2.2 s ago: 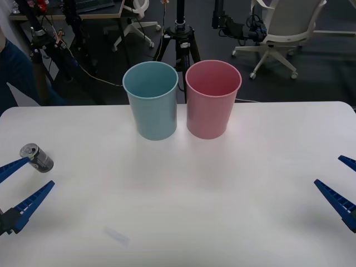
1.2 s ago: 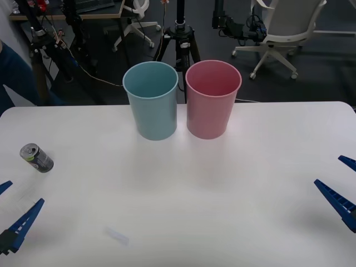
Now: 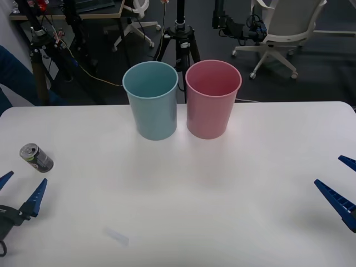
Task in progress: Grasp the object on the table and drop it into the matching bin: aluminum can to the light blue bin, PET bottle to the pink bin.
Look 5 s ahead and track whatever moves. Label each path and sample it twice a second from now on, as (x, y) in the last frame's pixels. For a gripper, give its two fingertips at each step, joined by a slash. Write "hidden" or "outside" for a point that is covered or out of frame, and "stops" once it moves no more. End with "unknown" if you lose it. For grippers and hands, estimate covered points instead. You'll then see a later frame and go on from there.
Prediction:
aluminum can: (37, 158) (37, 158) (37, 158) (37, 158) (37, 158) (37, 157) (36, 157) (35, 156) (37, 143) (33, 126) (56, 93)
robot's left gripper: (44, 181)/(13, 174) (47, 173)/(16, 167) (52, 160)/(22, 157) (53, 153)/(23, 151) (51, 150)/(30, 149) (42, 148)/(40, 148) (41, 147)/(39, 147) (42, 147)/(40, 146) (48, 134)/(47, 133) (44, 116)/(42, 115) (57, 83)/(55, 82)

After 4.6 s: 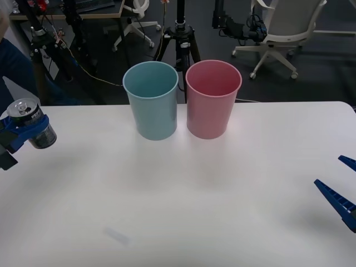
aluminum can: (32, 123) (63, 85) (96, 52) (130, 44) (142, 47) (147, 56) hidden hidden hidden hidden hidden
robot's left gripper: (44, 113)/(42, 112) (65, 72)/(63, 71) (107, 42)/(105, 41) (141, 34)/(139, 33) (152, 39)/(151, 38) (160, 41)/(144, 33) (166, 42)/(139, 29) (156, 46)/(131, 31) (123, 57)/(98, 40) (93, 81)/(68, 61) (66, 119)/(40, 103)

